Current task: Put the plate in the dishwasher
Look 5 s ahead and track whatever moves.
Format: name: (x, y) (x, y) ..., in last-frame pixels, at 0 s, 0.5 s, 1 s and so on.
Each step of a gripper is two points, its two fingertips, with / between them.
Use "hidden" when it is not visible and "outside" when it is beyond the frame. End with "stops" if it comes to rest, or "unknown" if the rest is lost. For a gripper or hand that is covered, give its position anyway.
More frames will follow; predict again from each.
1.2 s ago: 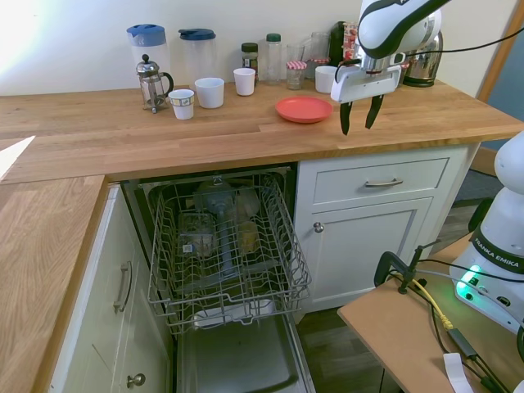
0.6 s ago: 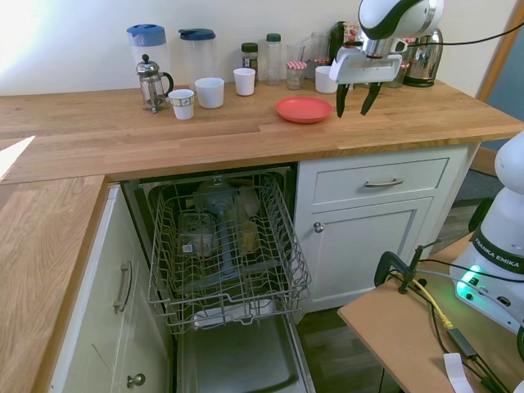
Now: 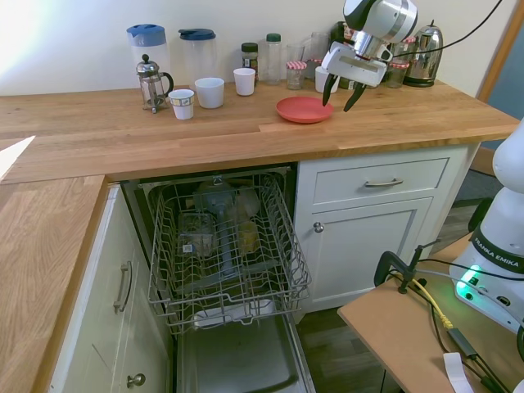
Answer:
red plate: (304, 109) (304, 109) (303, 109) (299, 110) (292, 109) (286, 108) (272, 125) (255, 151) (241, 192) (212, 224) (199, 227)
robot gripper: (324, 106)/(345, 111) (320, 103)/(341, 110) (321, 106)/(337, 112) (319, 108)/(327, 111) (314, 104)/(320, 107) (309, 101)/(312, 102) (293, 110)/(295, 109) (271, 124)/(273, 123) (249, 157)/(250, 154) (214, 193)/(216, 190) (202, 205)/(204, 203)

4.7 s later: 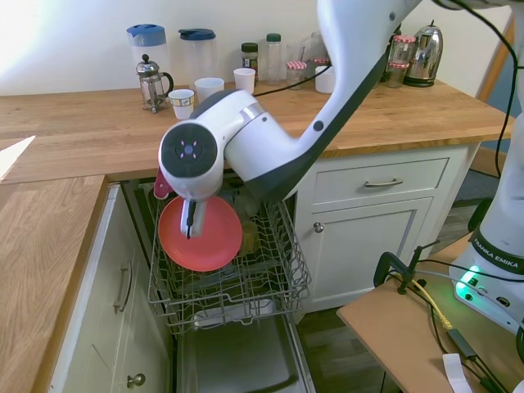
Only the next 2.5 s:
red plate: (200, 232) (199, 225) (201, 226) (207, 239) (204, 251) (195, 247)
robot gripper: (200, 204)/(201, 201) (204, 205)/(206, 204) (209, 212)/(212, 211) (215, 231)/(218, 230) (210, 246)/(212, 246) (198, 253)/(202, 231)

